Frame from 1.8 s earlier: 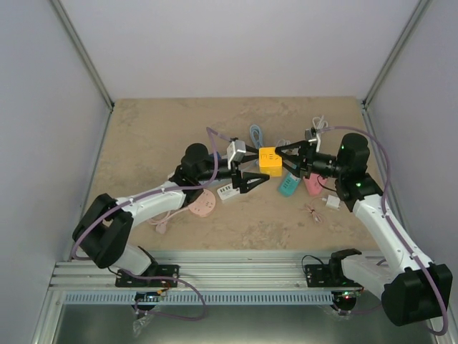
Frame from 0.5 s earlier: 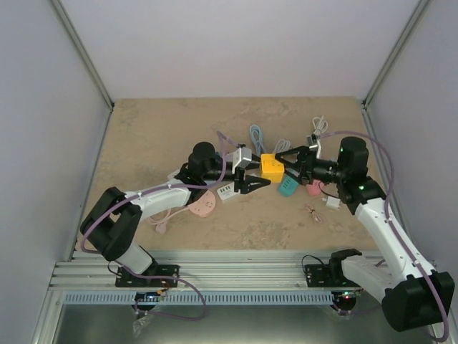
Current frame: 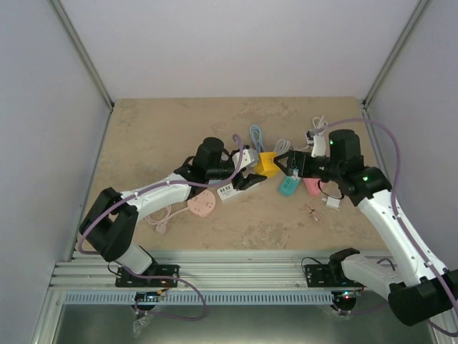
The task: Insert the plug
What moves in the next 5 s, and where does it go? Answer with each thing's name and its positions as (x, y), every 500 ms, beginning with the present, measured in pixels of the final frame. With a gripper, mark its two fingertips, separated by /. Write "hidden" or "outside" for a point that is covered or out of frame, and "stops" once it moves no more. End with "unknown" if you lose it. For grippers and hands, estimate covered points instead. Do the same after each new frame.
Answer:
yellow cube socket: (268, 164) (266, 168) (267, 167) (282, 160) (317, 162) (326, 180) (329, 186) (327, 185) (325, 185) stops
robot's left gripper: (261, 160)/(266, 177) (261, 165)/(266, 182) (261, 165)/(266, 182) (253, 145)/(266, 170) (216, 118)/(238, 118) (231, 143)/(251, 140) (264, 151)/(283, 151) (270, 161)/(288, 161) (274, 166)/(290, 167) (277, 171)/(291, 172) (279, 175)/(291, 177)
robot's right gripper: (275, 160)/(295, 162) (261, 170)/(281, 167) (258, 170)/(275, 169) (273, 152)/(290, 155) (313, 159)/(330, 166) (326, 178)/(341, 189) (327, 175)/(337, 186) (322, 179)/(333, 191) (323, 176)/(333, 188) stops

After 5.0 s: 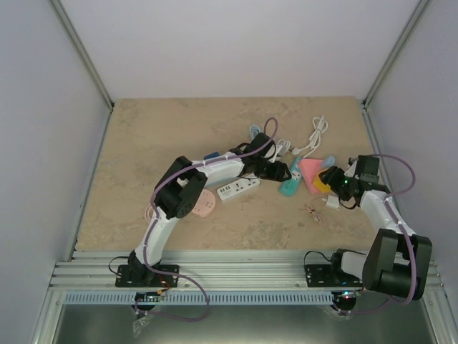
yellow cube socket: (324, 182) (323, 176) (322, 171) (322, 167) (325, 171) (326, 171) stops
pink triangular socket: (312, 174) (312, 168) (312, 162) (312, 158) (317, 163) stops
teal power strip: (292, 178) (293, 172) (294, 166) (295, 162) stops
small light blue plug: (328, 162) (329, 157) (329, 152) (330, 148) hidden (336, 155) (335, 153) stops
robot's left gripper: (279, 176)/(291, 177) (282, 177)/(292, 178) (281, 176)/(292, 177) (280, 174)/(292, 176) (277, 167)/(291, 170) (279, 163)/(293, 166) (283, 165)/(295, 164) (283, 167)/(298, 168) (266, 144)/(290, 147) (221, 159)/(247, 159) (202, 174)/(227, 171)
robot's right gripper: (321, 175)/(333, 185) (319, 172)/(331, 182) (318, 166)/(330, 177) (318, 161)/(330, 172) (320, 167)/(339, 181) (323, 166)/(338, 179) (322, 167)/(334, 176) (319, 165)/(338, 179) (336, 150)/(359, 165) (332, 180)/(353, 195) (326, 190)/(344, 206)

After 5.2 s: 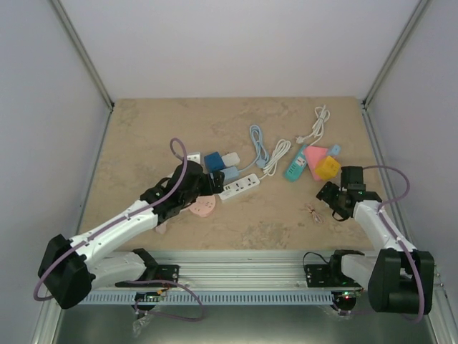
white charger with pink cable: hidden hidden hidden (314, 181) (289, 167) (254, 150) (245, 150) (241, 152) (239, 156) stops
robot's left gripper: (199, 177)/(224, 174) (200, 176)/(224, 174) (201, 175)/(226, 173) (202, 176)/(227, 173) (213, 167)/(232, 164) (222, 157)/(230, 153) (231, 162)/(236, 158) (227, 160)/(231, 156) (222, 151)/(223, 150) (225, 149)/(225, 149) (226, 140)/(226, 140)
robot's right gripper: (321, 193)/(338, 207) (324, 197)/(343, 209) (328, 194)/(340, 201) (316, 184)/(326, 191) (283, 166)/(291, 170) (244, 146)/(253, 151) (237, 147)/(244, 154) (232, 149)/(239, 156) (229, 155)/(235, 161) (230, 152)/(238, 160) (236, 151)/(239, 156)

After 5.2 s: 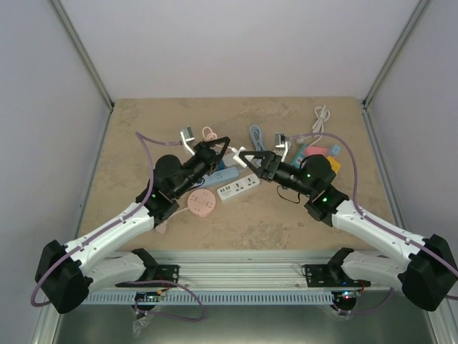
white charger with pink cable: (242, 157) (242, 156) (241, 156) (242, 157) (246, 159) (250, 161) (242, 176) (249, 176) (251, 177) (252, 178) (255, 180)
robot's left gripper: (229, 139)/(229, 139) (230, 141)/(230, 141) (236, 156)/(242, 154) (237, 155)/(239, 155) (244, 162)/(245, 163) (244, 158)/(248, 161) (239, 179)/(243, 184) (247, 177)/(250, 183) (249, 175)/(252, 182) (249, 177)/(252, 183) (257, 181)/(260, 187)
robot's right gripper: (240, 154)/(242, 157) (244, 157)/(245, 158) (243, 155)/(244, 155) (244, 162)/(244, 162) (248, 162)/(248, 162) (262, 162)/(269, 161) (275, 167)/(289, 171) (287, 167)/(302, 172) (287, 169)/(302, 174) stops

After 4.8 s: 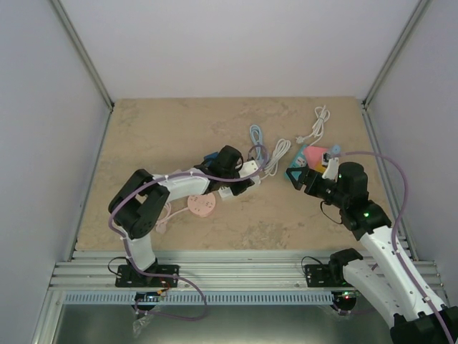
white charger with pink cable: (253, 178) (257, 182) (262, 186) (266, 189) stops
white power strip: (240, 187) (245, 190) (249, 194) (254, 198) stops
white cube adapter with picture: (178, 181) (178, 181) (178, 181) (178, 181) (178, 181) (178, 181) (178, 181) (179, 181) (179, 183) (179, 184) (188, 168)
robot's left gripper: (250, 178)/(253, 184) (265, 187)/(270, 194) (256, 189)/(267, 202) (250, 176)/(266, 193) (190, 144)/(215, 138) (160, 166)/(183, 152) (161, 177)/(180, 164) (167, 179)/(184, 168) (168, 179)/(182, 170) (170, 182)/(184, 175) (171, 164)/(185, 155)
robot's right gripper: (288, 170)/(303, 176) (290, 171)/(305, 176) (291, 171)/(306, 176) (287, 173)/(302, 178) (276, 167)/(293, 170) (256, 167)/(275, 166) (249, 168)/(268, 166) (249, 168)/(267, 165) (248, 167)/(267, 165) (247, 168)/(266, 166) (245, 161)/(265, 154)

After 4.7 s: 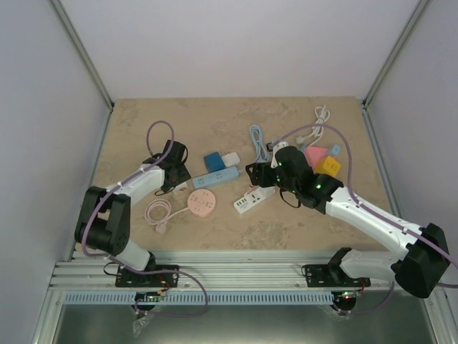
white cube adapter with picture: (179, 184) (195, 158) (205, 153) (209, 162) (208, 165) (206, 165) (211, 163) (222, 161) (226, 160) (224, 160) (221, 161)
robot's left gripper: (169, 182)/(183, 174) (184, 155)/(195, 146) (208, 148)/(212, 135) (209, 165)/(210, 149) (207, 170)/(208, 153) (206, 169)/(207, 152) (203, 168)/(210, 145) (202, 153)/(213, 147) (210, 159)/(219, 155) (212, 165)/(219, 158) (214, 167)/(218, 162)
robot's right gripper: (247, 167)/(266, 165) (238, 164)/(256, 152) (228, 172)/(243, 143) (214, 185)/(220, 160) (212, 176)/(217, 157) (208, 174)/(212, 158) (211, 172)/(216, 154) (221, 171)/(231, 153) (223, 171)/(234, 154) (222, 171)/(233, 155) (215, 172)/(228, 153)

